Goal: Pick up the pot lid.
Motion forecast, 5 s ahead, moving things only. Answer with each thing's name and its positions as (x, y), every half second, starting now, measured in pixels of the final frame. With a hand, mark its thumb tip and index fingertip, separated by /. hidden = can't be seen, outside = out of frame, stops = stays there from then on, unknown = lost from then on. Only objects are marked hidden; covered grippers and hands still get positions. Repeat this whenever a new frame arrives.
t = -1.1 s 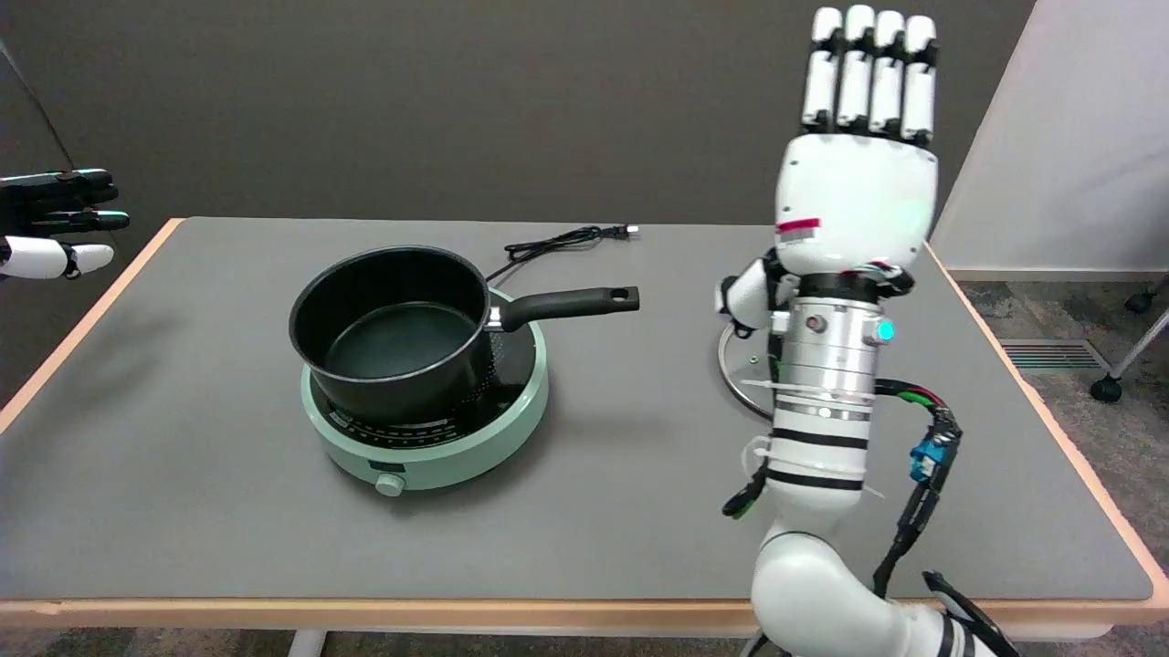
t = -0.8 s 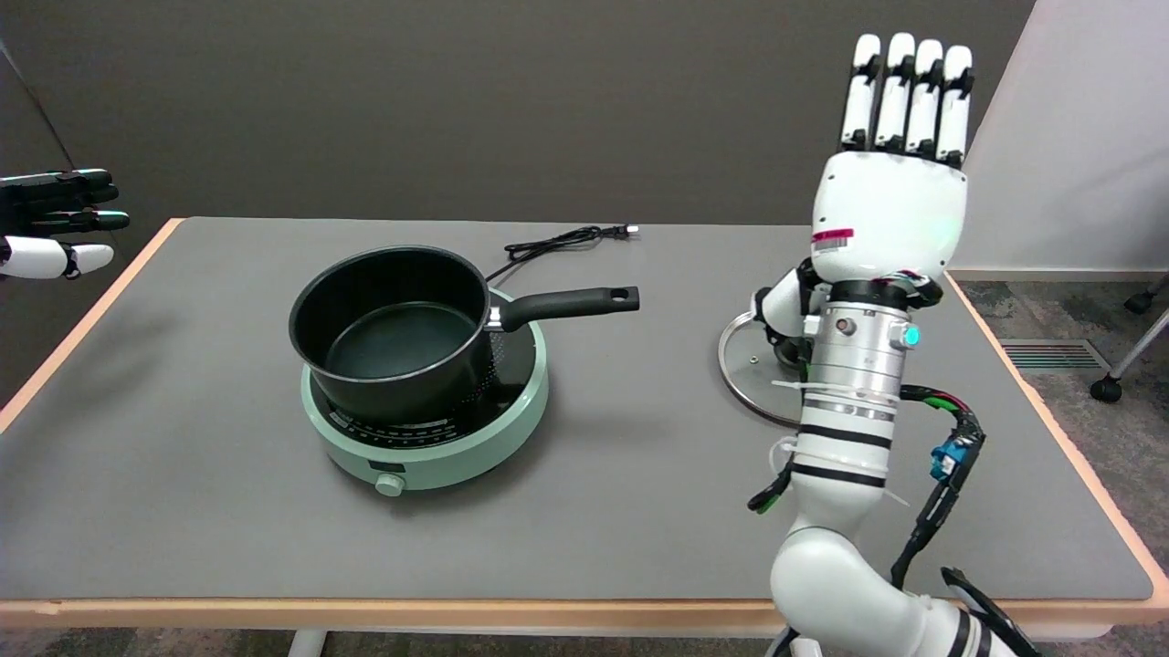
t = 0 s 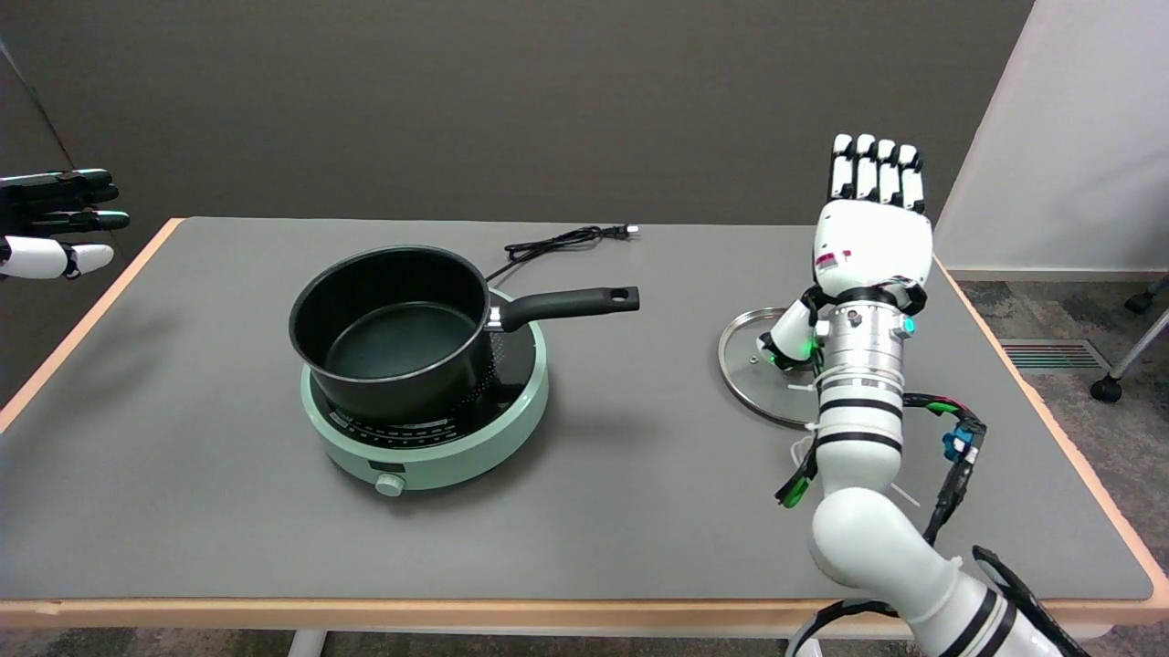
right robot hand: (763, 345)/(842, 137) (760, 350)/(837, 153) (754, 343)/(831, 135) (770, 302)/(831, 162) (785, 262)/(831, 188) (804, 245)/(841, 213) (819, 271)/(854, 241) (816, 293)/(845, 260) (793, 312)/(818, 274) (776, 327)/(800, 287) (772, 334)/(795, 290)

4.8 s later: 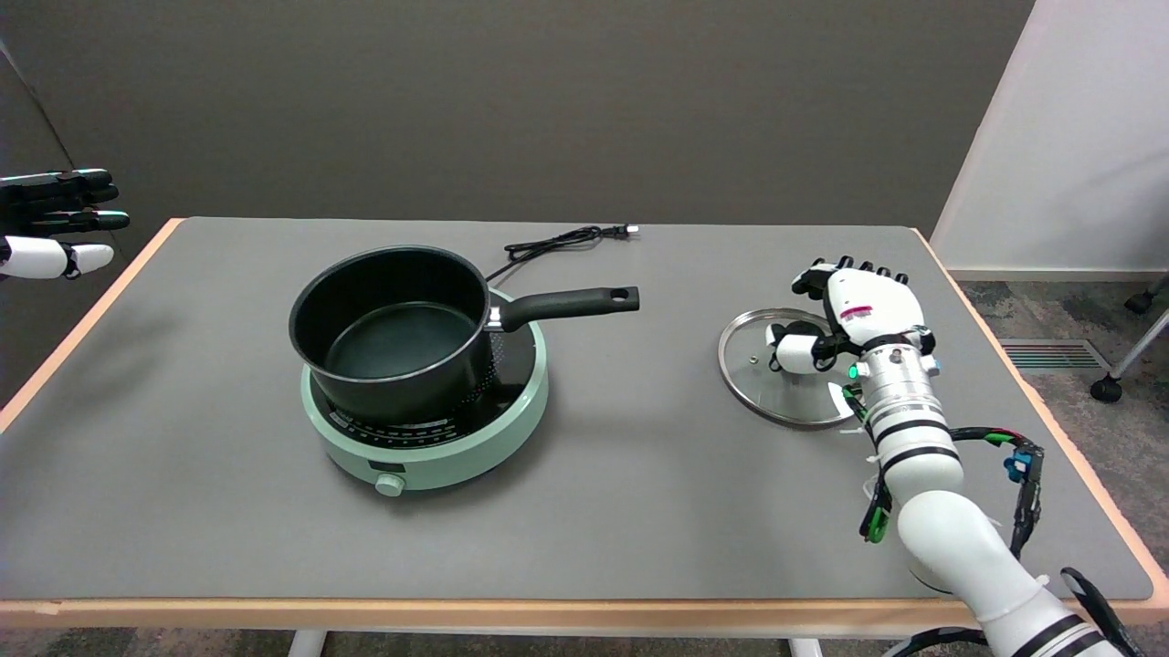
glass pot lid: (795, 367) (795, 367) (795, 367) (795, 367) (795, 367) (795, 367) (795, 367) (794, 366) (791, 364) (794, 353) (806, 330)
right robot hand: (773, 330)/(796, 288) (772, 339)/(794, 294) (778, 343)/(798, 302) (780, 345)/(799, 308) (781, 347)/(800, 314) (782, 349)/(800, 318) (782, 349)/(800, 319) (781, 349)/(800, 319) (779, 348)/(798, 318) (779, 345)/(799, 310) (791, 334)/(806, 289)

